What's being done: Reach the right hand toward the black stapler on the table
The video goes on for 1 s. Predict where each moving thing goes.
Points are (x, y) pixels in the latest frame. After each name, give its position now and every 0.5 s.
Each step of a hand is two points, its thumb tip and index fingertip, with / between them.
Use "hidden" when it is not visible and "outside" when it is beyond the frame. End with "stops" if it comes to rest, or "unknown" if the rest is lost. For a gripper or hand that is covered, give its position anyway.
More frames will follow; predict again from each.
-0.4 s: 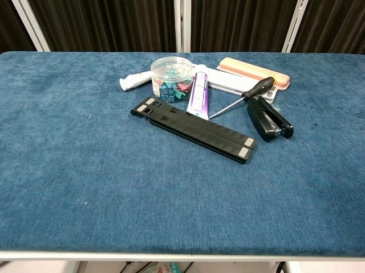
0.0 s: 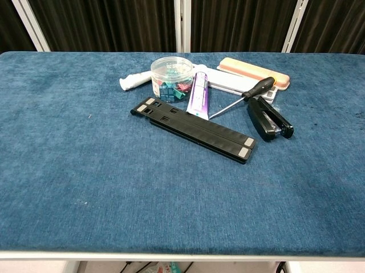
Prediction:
right robot hand: outside (327, 123)/(273, 80) (290, 128)/(237, 101)

